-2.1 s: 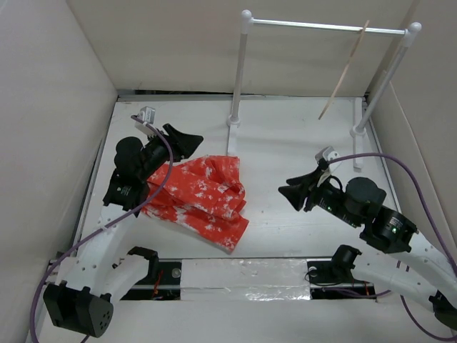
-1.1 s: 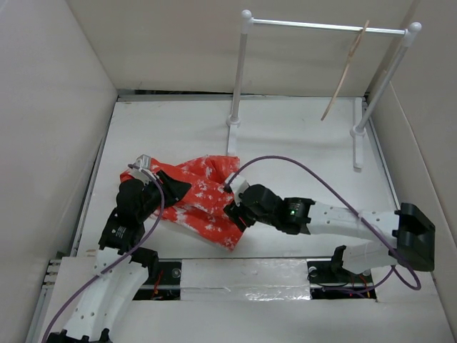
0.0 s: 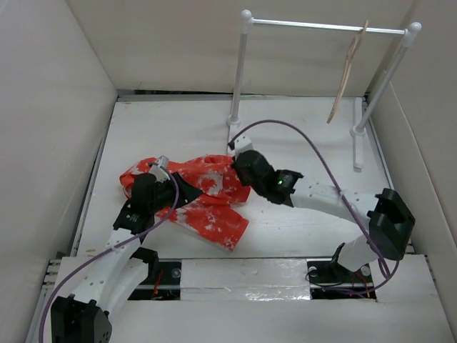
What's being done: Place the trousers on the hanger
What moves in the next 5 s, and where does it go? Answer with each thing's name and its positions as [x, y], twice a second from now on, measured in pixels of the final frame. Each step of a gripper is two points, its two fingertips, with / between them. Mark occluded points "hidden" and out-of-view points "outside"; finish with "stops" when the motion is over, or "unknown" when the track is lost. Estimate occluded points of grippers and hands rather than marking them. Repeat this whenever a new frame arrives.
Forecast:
red and white patterned trousers: [196, 192] [217, 190] [245, 197] [250, 198] [241, 172] [217, 153] [203, 165] [204, 167] [206, 169] [205, 180] [200, 197]
robot's left gripper: [195, 194]/[201, 191] [197, 188]/[204, 186] [180, 178]/[195, 171] [186, 197]/[197, 188] [191, 180]/[192, 179] [132, 114]/[145, 102] [146, 166]/[164, 150] [149, 197]/[162, 179] [153, 179]/[155, 178] [135, 166]/[136, 164] [126, 174]/[137, 161]
robot's right gripper: [242, 167]/[242, 167] [271, 145]/[271, 145] [306, 150]/[306, 150] [312, 153]/[312, 153] [310, 150]/[310, 150] [321, 120]/[321, 120] [309, 177]/[309, 177] [309, 182]/[309, 182] [299, 187]/[299, 187] [267, 245]/[267, 245] [282, 199]/[282, 199]

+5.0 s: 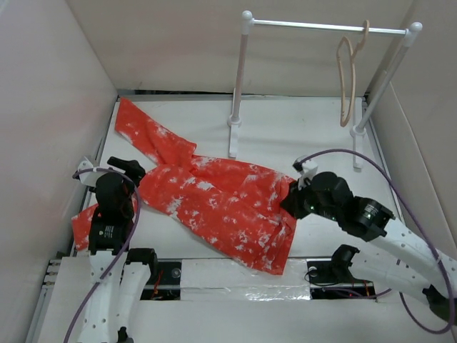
red and white patterned trousers: [200, 197] [200, 197] [201, 196] [210, 195] [225, 197] [226, 199] [226, 199] [226, 198] stops
robot's left gripper: [124, 175]/[136, 161] [184, 170]/[191, 166] [218, 209]/[231, 210] [236, 230]/[249, 233] [279, 241]/[297, 248] [189, 156]/[199, 148] [142, 160]/[150, 142] [131, 152]/[137, 136] [141, 122]/[143, 120] [156, 130]/[161, 127] [128, 146]/[140, 136]
robot's right gripper: [279, 204]/[279, 204] [303, 184]/[316, 188] [301, 185]/[302, 185] [322, 168]/[322, 168] [342, 147]/[342, 147] [336, 148]/[338, 149] [283, 174]/[283, 174] [270, 185]/[270, 185] [267, 192]/[267, 192] [269, 189]/[269, 189] [270, 188]/[270, 188]

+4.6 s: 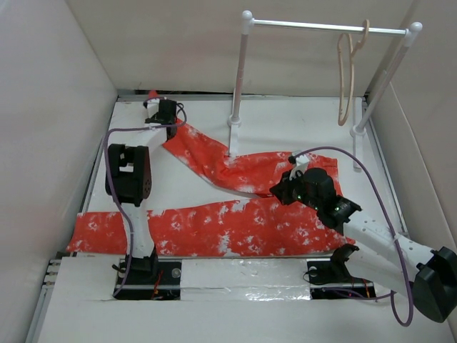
robot's left gripper: [158, 138]/[163, 136] [123, 145]/[135, 134] [142, 133]/[151, 125] [136, 129]/[137, 128] [107, 144]/[122, 134] [115, 156]/[128, 146] [128, 157]/[130, 155] [125, 162]/[127, 161] [127, 162]/[128, 160] [128, 162]/[130, 161] [129, 166]/[130, 164]
robot's right gripper: [269, 189]/[269, 189] [270, 189]/[270, 189] [260, 197]/[260, 197] [259, 193]/[259, 193] [262, 189]/[263, 188] [271, 187]/[271, 187] [293, 172]/[301, 172] [331, 162]/[343, 171] [330, 159]/[337, 166] [334, 159]/[334, 159] [351, 134]/[351, 134]

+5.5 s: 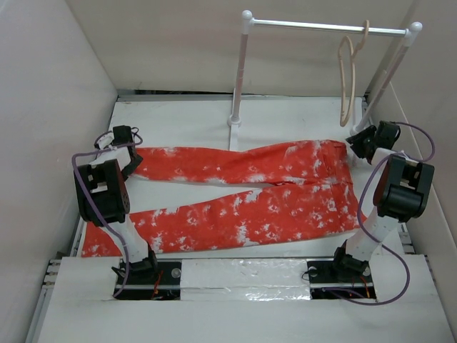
red and white patterned trousers: [234, 197] [234, 197] [234, 197] [234, 197] [235, 195] [239, 186] [236, 188] [236, 188] [236, 188] [236, 188] [239, 185]
robot's left gripper: [125, 177]/[134, 167] [127, 156]/[133, 149] [140, 139]/[143, 136] [144, 145]/[149, 142] [145, 145]/[151, 142] [144, 150]/[154, 145] [129, 168]/[137, 158] [93, 191]/[94, 189] [95, 211]/[99, 200] [105, 206]/[106, 204] [105, 169]/[107, 167]
robot's right gripper: [348, 139]/[351, 145] [317, 134]/[319, 136] [201, 197]/[207, 191] [170, 210]/[176, 202] [171, 214]/[171, 214] [170, 180]/[170, 180] [185, 194]/[194, 186] [219, 180]/[219, 180] [229, 177]/[229, 177] [235, 172]/[235, 172] [254, 160]/[260, 157]

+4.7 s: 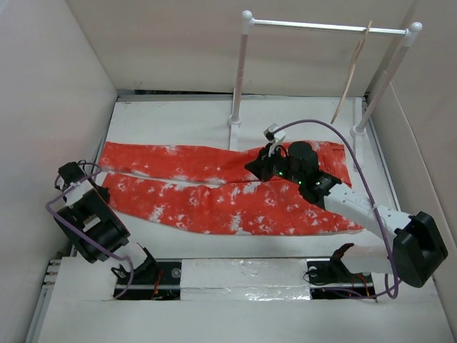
red and white patterned trousers: [236, 188] [241, 184] [246, 183] [244, 179] [243, 177] [243, 177] [256, 183] [260, 186] [258, 178] [261, 171] [260, 167]
robot's left gripper: [107, 202]/[108, 200] [110, 160]/[111, 158] [138, 157]/[140, 156] [152, 166]/[154, 165] [152, 169]/[155, 169] [151, 170]/[153, 170] [147, 169]/[149, 168] [117, 160]/[119, 158] [132, 158]/[134, 156] [109, 190]/[110, 188] [108, 170]/[110, 168]
robot's right gripper: [243, 166]/[244, 166] [288, 163]/[294, 163] [342, 184]/[349, 190] [332, 176]/[334, 179] [350, 165]/[360, 176] [347, 192]/[354, 202] [366, 189]/[366, 189] [391, 189]/[391, 189] [382, 157]/[382, 157] [369, 145]/[369, 145] [363, 139]/[363, 139]

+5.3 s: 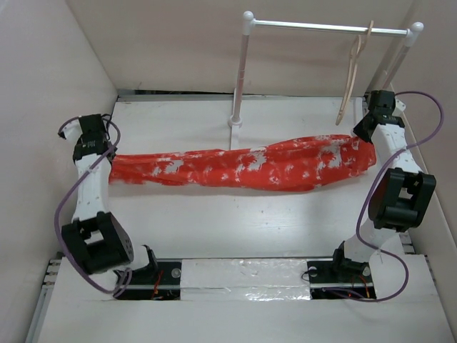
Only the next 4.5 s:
red and white patterned trousers: [259, 165] [259, 166] [258, 166] [257, 163] [256, 162] [255, 162] [254, 161] [254, 161] [254, 167] [254, 182]
robot's left gripper: [103, 161]/[104, 159] [97, 178]/[99, 176] [109, 174]/[111, 172] [113, 155]/[115, 154] [113, 156]/[120, 149] [116, 160]/[127, 148] [131, 197]/[142, 181] [133, 189]/[143, 174] [137, 179]/[138, 177] [122, 199]/[127, 193]
robot's right gripper: [363, 136]/[363, 136] [361, 136]/[361, 136] [358, 135]/[358, 135] [356, 131]/[356, 131] [352, 124]/[352, 124] [339, 122]/[350, 134] [335, 153]/[344, 166] [335, 167]/[339, 174] [339, 177]/[339, 177] [343, 195]/[346, 200]

